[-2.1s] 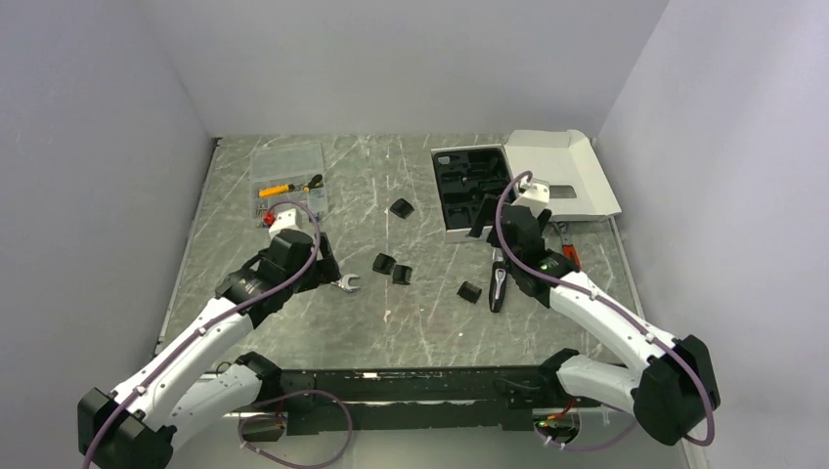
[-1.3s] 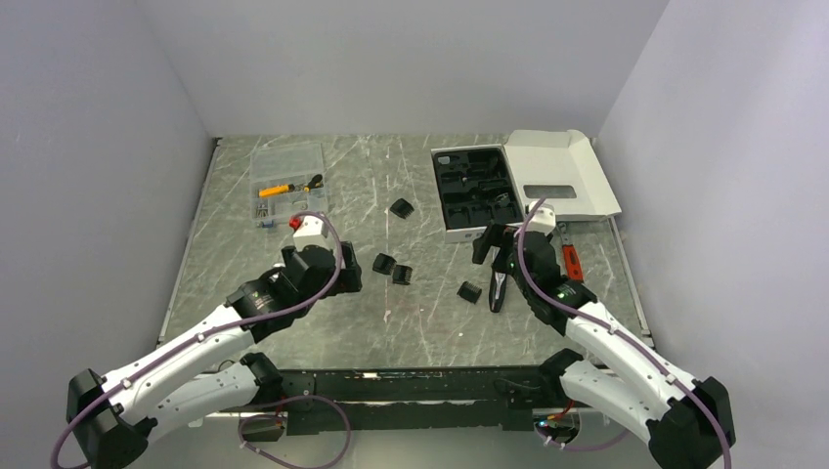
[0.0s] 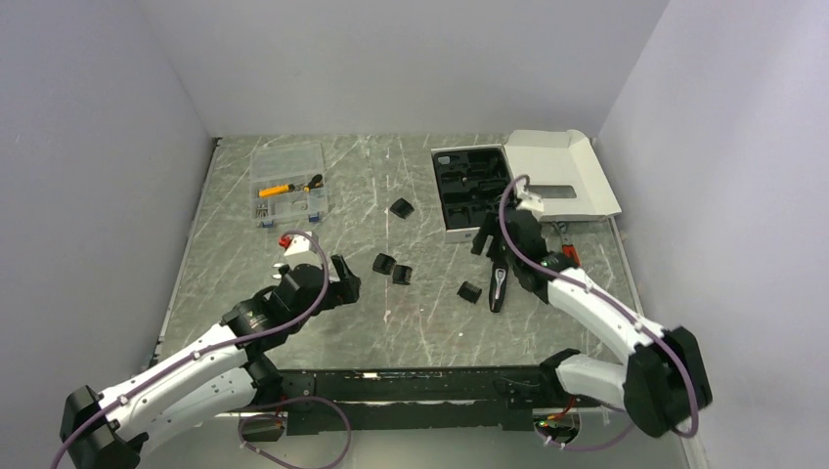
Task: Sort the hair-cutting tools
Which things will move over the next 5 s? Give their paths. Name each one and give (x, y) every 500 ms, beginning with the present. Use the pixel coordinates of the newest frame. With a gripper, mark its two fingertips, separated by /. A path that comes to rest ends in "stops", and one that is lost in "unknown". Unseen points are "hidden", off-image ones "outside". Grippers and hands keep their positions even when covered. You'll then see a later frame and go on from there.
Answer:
white box with black tray: (523, 183) (523, 183) (523, 183) (516, 188) (504, 203) (500, 211) (500, 217) (499, 220) (495, 228) (488, 235) (483, 238)
black and silver hair clipper: (499, 280) (499, 280) (499, 280) (500, 282) (504, 287) (508, 291) (509, 291) (514, 295) (523, 302) stops
black comb guard: (402, 275) (402, 275) (402, 275) (402, 275) (402, 275) (402, 275) (402, 275) (402, 275) (398, 279) (391, 287) (387, 290)
black comb guard: (469, 291) (469, 291) (469, 291) (468, 294) (465, 302) (461, 306) (461, 306) (461, 306) (459, 310) (455, 320) (452, 325)
robot's left gripper: (323, 286)/(358, 279) (313, 290)/(348, 283) (308, 294)/(343, 286) (308, 294)/(343, 287) (310, 297)/(344, 290) (313, 298)/(347, 291) (313, 298)/(346, 290) (312, 301)/(345, 292) (313, 303)/(346, 294) (315, 303)/(348, 295) (343, 270)/(377, 268)
robot's right gripper: (476, 239)/(506, 247) (429, 200)/(448, 199) (438, 209)/(448, 206) (447, 229)/(453, 228) (453, 264)/(459, 262) (440, 268)/(466, 259) (416, 226)/(442, 226) (404, 228)/(431, 227) (413, 261)/(439, 255) (405, 285)/(430, 275) (430, 255)/(465, 251)

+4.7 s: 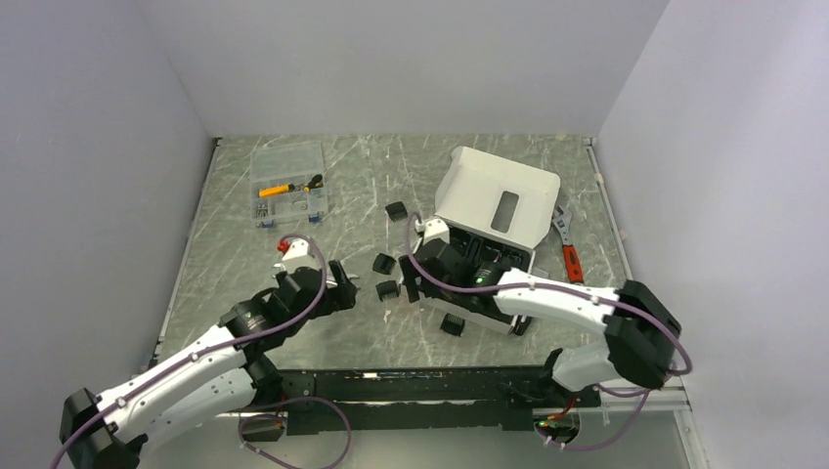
white box with black tray: (483, 238) (483, 238) (474, 237) (466, 236) (457, 234) (448, 234) stops
robot's left gripper: (319, 294)/(354, 287) (372, 254)/(404, 257) (390, 252)/(421, 259) (386, 263)/(416, 266) (369, 277)/(399, 278) (357, 278)/(390, 277) (340, 275)/(373, 270) (342, 284)/(373, 280) (346, 286)/(378, 283) stops
robot's right gripper: (408, 284)/(440, 272) (472, 256)/(507, 261) (504, 259)/(539, 274) (499, 265)/(531, 279) (476, 261)/(506, 269) (486, 253)/(520, 263) (520, 269)/(552, 290) (522, 274)/(553, 296) (520, 282)/(550, 303) (518, 286)/(545, 307) (517, 286)/(540, 303)

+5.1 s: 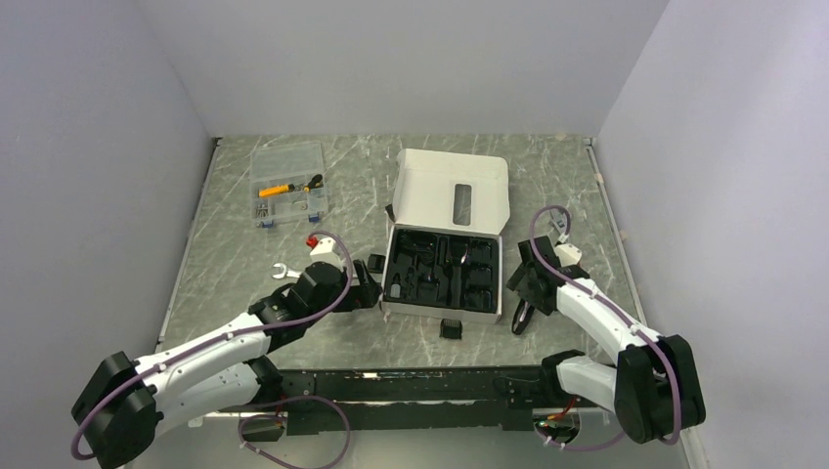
black and silver hair clipper: (526, 306) (525, 304) (523, 302) (526, 302) (482, 267) (461, 271) stops
robot's right gripper: (517, 287)/(539, 303) (516, 289)/(537, 304) (520, 291)/(534, 300) (525, 288)/(538, 298) (478, 251)/(495, 254) (453, 261)/(470, 261) (449, 260)/(464, 262) (452, 265)/(467, 268) stops

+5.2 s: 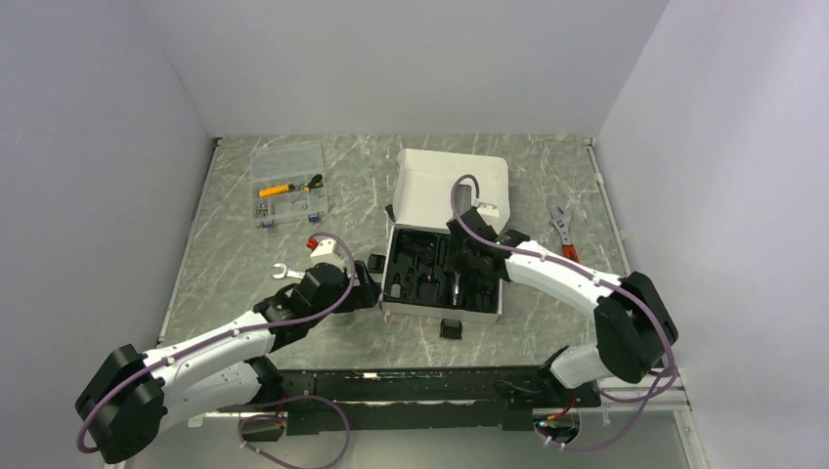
robot's left gripper: (347, 292)/(379, 288) (348, 293)/(379, 289) (348, 292)/(379, 287) (342, 289)/(375, 284) (328, 288)/(360, 282) (343, 289)/(375, 284) (347, 283)/(376, 278) (358, 283)/(386, 283) (361, 286)/(388, 288) stops
robot's right gripper: (450, 265)/(472, 270) (457, 272)/(461, 273) (461, 267)/(468, 268) (494, 274)/(511, 280) (496, 273)/(512, 280) stops

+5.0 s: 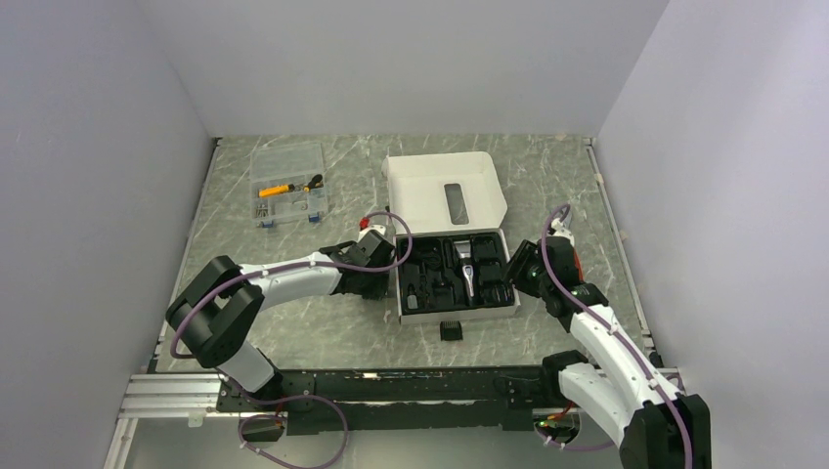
black and silver hair clipper: (468, 273) (466, 273) (451, 273) (439, 272) stops
black comb guard: (373, 290) (369, 283) (371, 287) (373, 290) hidden hidden hidden hidden hidden (470, 259) (472, 258)
robot's left gripper: (364, 287)/(382, 289) (361, 276)/(379, 277) (369, 277)/(386, 281) (378, 275)/(395, 279) (393, 274)/(409, 279) (415, 261)/(433, 264) (447, 265)/(466, 266) (443, 270)/(476, 271) (367, 258)/(398, 251) (352, 265)/(380, 259) (364, 289)/(389, 288)
robot's right gripper: (502, 270)/(517, 278) (501, 270)/(517, 278) (487, 278)/(502, 285) (471, 285)/(486, 292) (454, 272)/(468, 276) (478, 260)/(493, 267) (506, 259)/(521, 270) (507, 260)/(522, 271) (490, 272)/(508, 280) (487, 267)/(505, 275) (476, 263)/(494, 269)

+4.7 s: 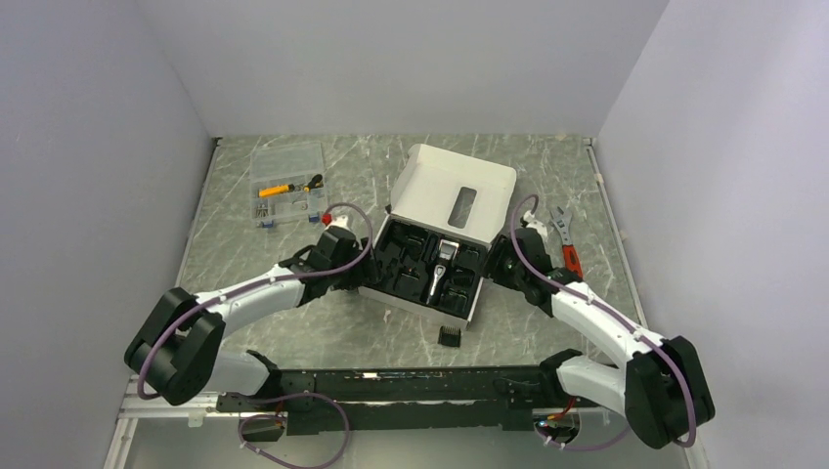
robot's left gripper: (355, 279)/(382, 274) (366, 293)/(391, 293) (350, 292)/(377, 290) stops
robot's right gripper: (480, 266)/(498, 273) (474, 260)/(492, 265) (453, 254)/(474, 253) (454, 265)/(478, 262) (456, 272)/(479, 268) (459, 275)/(478, 272) (459, 268)/(478, 264) (450, 258)/(463, 243) (460, 248)/(470, 231) (461, 251)/(469, 235) (464, 255)/(473, 238)

